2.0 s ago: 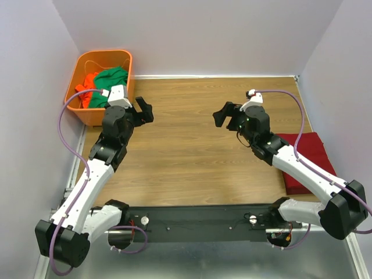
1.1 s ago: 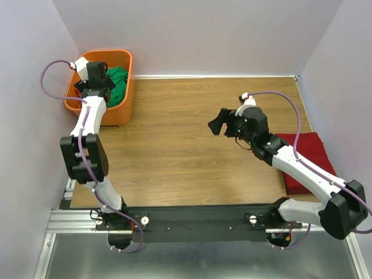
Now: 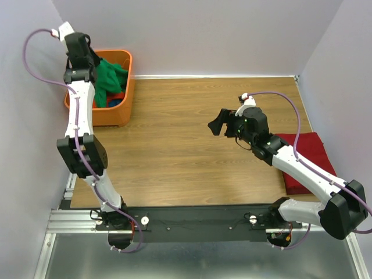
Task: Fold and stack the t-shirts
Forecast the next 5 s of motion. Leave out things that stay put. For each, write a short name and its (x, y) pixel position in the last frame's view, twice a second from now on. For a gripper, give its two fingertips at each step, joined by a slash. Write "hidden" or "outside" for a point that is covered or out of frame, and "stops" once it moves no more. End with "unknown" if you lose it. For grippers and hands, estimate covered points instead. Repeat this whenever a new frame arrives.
green t-shirt: (107, 79) (121, 49) (184, 123) (197, 139) (197, 139) (197, 139) (198, 139) (211, 132) stops
robot's left gripper: (92, 55)/(92, 55) outside (154, 47)/(164, 45) (164, 126)/(169, 125) (176, 146)/(182, 146) (186, 145)/(187, 145) (182, 140)/(182, 140) (176, 137)/(184, 137) (194, 139)/(200, 139) (192, 138)/(198, 138) (190, 133)/(197, 133)
robot's right gripper: (210, 124)/(226, 124) (211, 122)/(228, 123) (215, 118)/(232, 119) (212, 138)/(227, 139) (213, 142)/(227, 144) (214, 139)/(223, 140) (221, 134)/(221, 134) (227, 98)/(227, 98) stops

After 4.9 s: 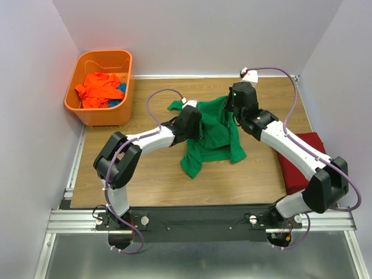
green t-shirt: (211, 131) (211, 131) (212, 130) (211, 105) (207, 65) (208, 99) (203, 113) (202, 113) (196, 115) (188, 117) (188, 117)
robot's left gripper: (192, 132)/(198, 133) (187, 135)/(194, 136) (190, 128)/(190, 128) (168, 99)/(168, 99) (146, 22)/(146, 22) (133, 62)/(133, 62) (155, 109)/(162, 106) (193, 145)/(196, 145) (195, 151)/(195, 151) (161, 149)/(161, 149) (159, 140)/(161, 139)
robot's right gripper: (229, 97)/(229, 97) (229, 97)/(229, 97) (231, 96)/(231, 96) (253, 80)/(253, 80) (280, 35)/(280, 35) (266, 62)/(267, 63) (236, 117)/(248, 123) (232, 123)/(244, 129) (235, 121)/(247, 128) (236, 120)/(249, 127) (249, 127)/(261, 135)

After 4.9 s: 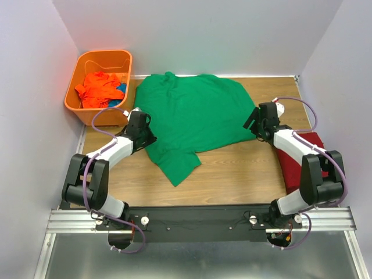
robot's left gripper: (155, 139)/(155, 139) (170, 162)/(176, 161) (173, 179)/(181, 178) (172, 180)/(180, 179) (168, 168)/(168, 168) (142, 148)/(142, 148) (133, 140)/(133, 140) (135, 140)/(135, 140) stops
robot's right gripper: (246, 125)/(259, 133) (248, 128)/(260, 136) (247, 129)/(259, 137) (247, 129)/(259, 137) (247, 129)/(259, 138) (249, 135)/(261, 143) (251, 139)/(257, 144) (251, 144)/(251, 144) (255, 136)/(255, 136) (247, 134)/(254, 138) (251, 144)/(260, 149)

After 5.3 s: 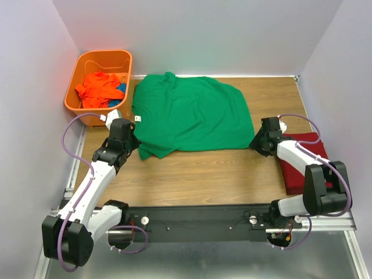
green t-shirt: (189, 115) (189, 115) (187, 110) (188, 108) (194, 111) (200, 79) (204, 62) (198, 109) (197, 114) (198, 118) (199, 118)
robot's left gripper: (136, 139)/(136, 139) (137, 138)/(137, 138) (132, 131)/(132, 131) (102, 93)/(102, 93) (87, 52)/(87, 52) outside (126, 47)/(126, 47) (139, 130)/(139, 130) (133, 137)/(133, 137) (130, 144)/(130, 144) (140, 133)/(140, 133)
robot's right gripper: (252, 146)/(258, 150) (252, 146)/(254, 147) (258, 129)/(258, 129) (279, 85)/(279, 85) (293, 42)/(293, 42) (287, 19)/(287, 19) (268, 79)/(268, 79) (251, 137)/(251, 137) (259, 144)/(259, 144) (266, 151)/(266, 151) (264, 143)/(264, 143)

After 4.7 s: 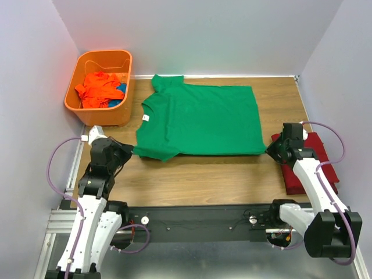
green t-shirt: (198, 119) (199, 117) (200, 115) (201, 114) stops
robot's left gripper: (132, 145)/(132, 145) (144, 119)/(144, 119) (151, 108)/(151, 108) (154, 102)/(154, 102) (153, 100)/(153, 100) (153, 96)/(153, 96) (154, 100)/(155, 100) (145, 120)/(152, 116) (145, 135)/(148, 132) (143, 139)/(148, 136) (140, 138)/(146, 133)
robot's right gripper: (267, 151)/(267, 151) (263, 137)/(263, 137) (261, 131)/(261, 131) (259, 130)/(259, 130) (260, 126)/(260, 126) (260, 126)/(260, 126) (258, 124)/(262, 127) (249, 126)/(261, 137) (252, 142)/(258, 148) (256, 140)/(262, 146) (258, 140)/(263, 144)

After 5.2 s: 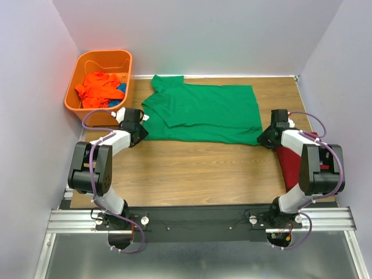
green t-shirt: (201, 112) (200, 113) (197, 123) (196, 131) stops
robot's left gripper: (140, 137)/(144, 134) (138, 134)/(138, 134) (132, 145)/(132, 145) (129, 153)/(132, 150) (137, 140)/(143, 135) (153, 145)/(160, 139) (155, 145)/(162, 140) (158, 142)/(166, 137) (164, 132)/(171, 128) (174, 126)/(181, 122) (153, 127)/(160, 122)
robot's right gripper: (259, 141)/(262, 144) (261, 142)/(261, 142) (262, 153)/(262, 153) (255, 158)/(266, 170) (241, 135)/(254, 143) (232, 134)/(245, 141) stops

